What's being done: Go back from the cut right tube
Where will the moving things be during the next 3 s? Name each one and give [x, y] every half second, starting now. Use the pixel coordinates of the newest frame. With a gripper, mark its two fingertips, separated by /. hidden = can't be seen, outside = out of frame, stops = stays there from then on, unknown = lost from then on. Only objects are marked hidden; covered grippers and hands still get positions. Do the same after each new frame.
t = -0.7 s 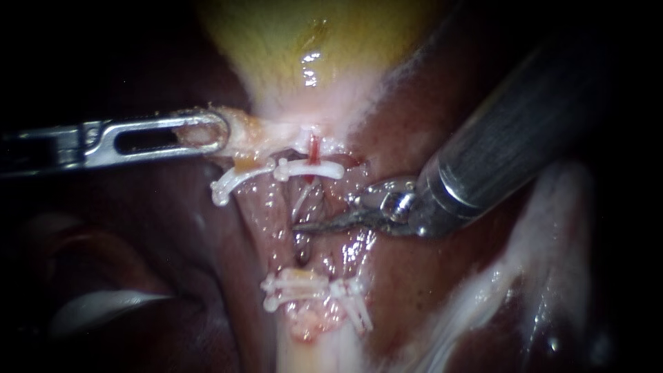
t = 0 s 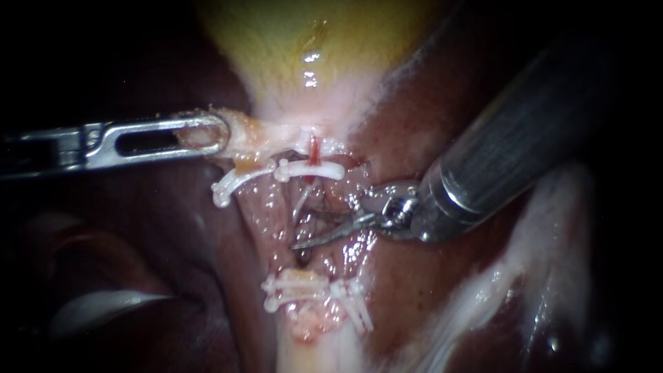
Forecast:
yellow gallbladder with cut tube stumps: [314, 60] [314, 60] [314, 60] [314, 60] [315, 60] [322, 61] [327, 63]
white surgical clip: [239, 183] [239, 183] [239, 183] [239, 183] [244, 184] [266, 187] [283, 194]
white surgical clip: [310, 170] [310, 170] [310, 170] [310, 170] [313, 170] [329, 171] [339, 173]
left gripper: [229, 131]/[228, 139] [229, 131]/[228, 139] [230, 131]/[229, 139] [230, 131]/[229, 139] [238, 131]/[237, 139] [271, 133]/[270, 142] [298, 141]/[297, 150]
right gripper: [310, 212]/[292, 248] [324, 209]/[318, 253] [338, 206]/[344, 259] [379, 191]/[389, 248] [408, 183]/[415, 240] stops

